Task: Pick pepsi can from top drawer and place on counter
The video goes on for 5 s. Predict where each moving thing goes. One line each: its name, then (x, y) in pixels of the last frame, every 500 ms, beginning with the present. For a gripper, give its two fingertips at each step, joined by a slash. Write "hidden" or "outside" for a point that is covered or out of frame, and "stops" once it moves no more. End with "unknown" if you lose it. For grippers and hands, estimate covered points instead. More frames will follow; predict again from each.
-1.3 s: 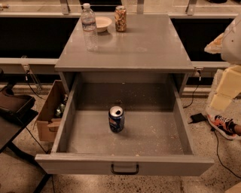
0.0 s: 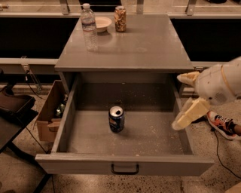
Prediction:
blue pepsi can: (116, 119) (116, 119) (116, 119) (116, 119) (115, 118) (113, 117) (117, 109) (130, 93) (149, 63) (142, 48) (136, 34)
robot gripper with yellow fingers: (174, 127)/(178, 78) (140, 117)/(151, 74) (126, 117)/(138, 77) (119, 122)/(130, 84) (109, 125)/(118, 95) (102, 126)/(108, 104) (106, 116)/(112, 98) (118, 98)/(124, 83) (137, 68)/(144, 54) (131, 50)/(137, 39) (125, 35)/(131, 26)

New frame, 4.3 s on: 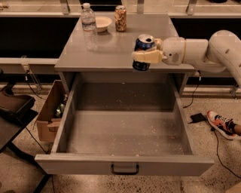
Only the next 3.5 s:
blue pepsi can: (143, 52) (138, 38) (139, 37) (142, 40) stops
robot gripper with yellow fingers: (133, 55)/(139, 43) (127, 40)/(133, 30) (129, 37)/(134, 29) (132, 40)/(137, 32) (132, 40)/(137, 32) (132, 41)/(140, 32) (132, 43)/(148, 29) (132, 44)/(154, 27)

